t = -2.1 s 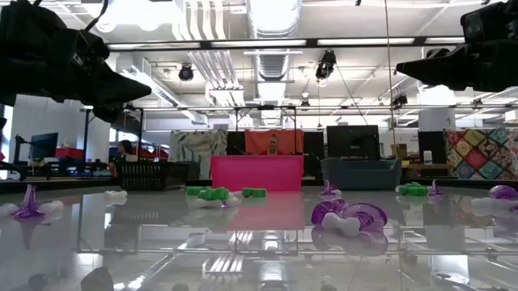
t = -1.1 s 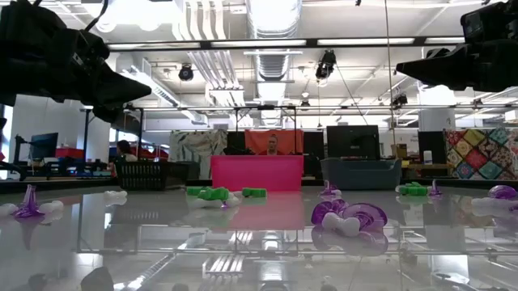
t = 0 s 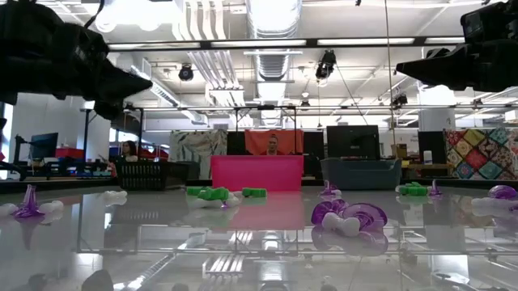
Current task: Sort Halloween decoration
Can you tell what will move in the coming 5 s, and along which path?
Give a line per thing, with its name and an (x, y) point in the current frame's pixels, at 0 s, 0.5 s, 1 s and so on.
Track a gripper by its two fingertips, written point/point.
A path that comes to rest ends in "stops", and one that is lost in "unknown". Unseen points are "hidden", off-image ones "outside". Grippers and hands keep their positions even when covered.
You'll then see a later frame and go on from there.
robot's left gripper: (151, 80)/(151, 80) (147, 23)/(147, 22) (163, 52)/(163, 51) (174, 62)/(174, 61) (184, 58)/(184, 58) (184, 32)/(184, 32) stops
robot's right gripper: (402, 82)/(395, 82) (400, 82)/(394, 80) (392, 70)/(393, 81) (372, 84)/(376, 95) (373, 107)/(383, 114) (381, 127)/(387, 131) (355, 151)/(359, 152) (300, 126)/(298, 129) (252, 86)/(253, 92) (256, 129)/(254, 129) (256, 189)/(255, 185)

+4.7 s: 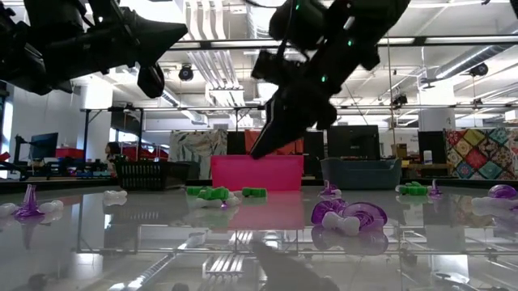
green plastic toy: (254, 192) (254, 192) (253, 192) (251, 188) (252, 192) (252, 192) (251, 192) (251, 190) (268, 167) (293, 136) hidden
robot's right gripper: (253, 160)/(252, 158) (257, 189)/(256, 185) (258, 196)/(258, 195) (253, 183)/(253, 183) (254, 142)/(254, 142) (249, 170)/(248, 169) (250, 190)/(249, 186) (252, 196)/(252, 194) (250, 163)/(251, 163) (337, 140)/(338, 140) (346, 149)/(352, 148)

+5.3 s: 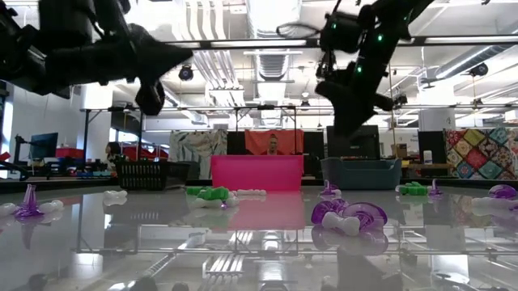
white toy bone: (116, 195) (116, 195) (116, 195) (116, 195) (98, 196) (71, 197) (71, 197) (71, 197) (75, 191) (94, 162) (149, 106)
robot's left gripper: (192, 58)/(192, 58) (130, 143)/(130, 143) (126, 154)/(128, 153) (123, 184)/(126, 183) (118, 195)/(121, 196) (116, 186)/(118, 185) (65, 178)/(61, 179) (73, 191)/(69, 194) (71, 201)/(70, 201) (90, 167)/(90, 167) (171, 87)/(171, 87)
robot's right gripper: (335, 134)/(343, 135) (324, 123)/(331, 125) (324, 123)/(331, 125) (324, 123)/(331, 125) (324, 123)/(331, 125) (324, 123)/(331, 125) (323, 123)/(331, 125) (323, 122)/(330, 124) (323, 122)/(330, 124) (322, 122)/(330, 124) (291, 92)/(296, 95)

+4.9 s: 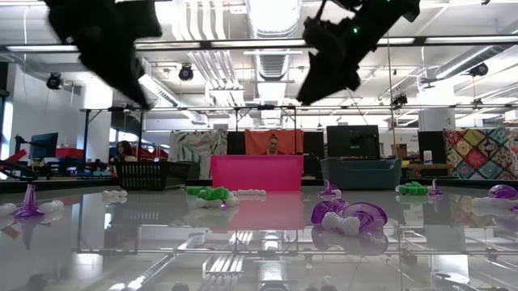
purple spinning top: (503, 194) (503, 194) (503, 194) (503, 194) (503, 194) (503, 194) (503, 194) (503, 194) (503, 194) (498, 190) (461, 165)
robot's left gripper: (153, 104)/(153, 104) (209, 81)/(209, 81) (158, 153)/(158, 153) (155, 161)/(157, 161) (176, 126)/(179, 124) (200, 60)/(200, 56) (204, 63)/(204, 59) stops
robot's right gripper: (298, 99)/(303, 103) (282, 81)/(286, 84) (284, 84)/(288, 87) (284, 84)/(288, 87) (287, 88)/(293, 94) (330, 119)/(337, 128) (456, 130)/(465, 134) (500, 162)/(513, 163) (506, 193)/(515, 192) (495, 195)/(495, 195) (453, 160)/(453, 160)

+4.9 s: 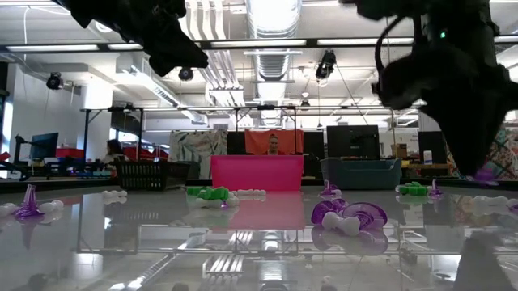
purple spinning top: (482, 175) (379, 121) (334, 109) (290, 97) (283, 100) (265, 113) (257, 106) hidden hidden hidden hidden
robot's left gripper: (205, 64)/(205, 60) (205, 65)/(205, 60) (204, 67)/(204, 63) (199, 79)/(198, 77) (201, 65)/(200, 64) (187, 73)/(187, 71) (175, 55)/(176, 52) (170, 56)/(171, 52) (165, 64)/(166, 60) (168, 64)/(168, 59) (157, 70)/(154, 63)
robot's right gripper: (471, 174)/(471, 174) (371, 120)/(371, 120) (282, 86)/(282, 86) (278, 91)/(278, 91) (285, 93)/(285, 93) (263, 106)/(263, 106) (259, 96)/(259, 96) (265, 124)/(265, 124) (264, 140)/(265, 141) (254, 134)/(255, 135) (226, 107)/(227, 109)

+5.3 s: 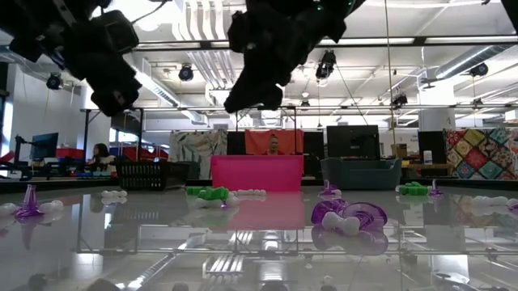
white toy bone: (51, 207) (51, 207) (51, 207) (51, 207) (51, 207) (51, 207) (62, 206) (94, 176) (127, 134) hidden hidden
robot's left gripper: (137, 89)/(133, 81) (97, 157)/(91, 152) (112, 187)/(105, 186) (110, 164)/(99, 161) (98, 168)/(79, 165) (72, 199)/(47, 199) (75, 206)/(63, 207) (85, 189)/(85, 189) (143, 121)/(143, 121) (147, 137)/(147, 137) (183, 118)/(183, 118)
robot's right gripper: (229, 107)/(229, 109) (267, 106)/(267, 108) (278, 108)/(278, 111) (281, 113)/(281, 115) (289, 122)/(288, 124) (293, 128)/(293, 130) (293, 128)/(293, 130) (293, 128)/(293, 130) (293, 128)/(293, 130) (293, 128)/(293, 130) (289, 126)/(289, 127)

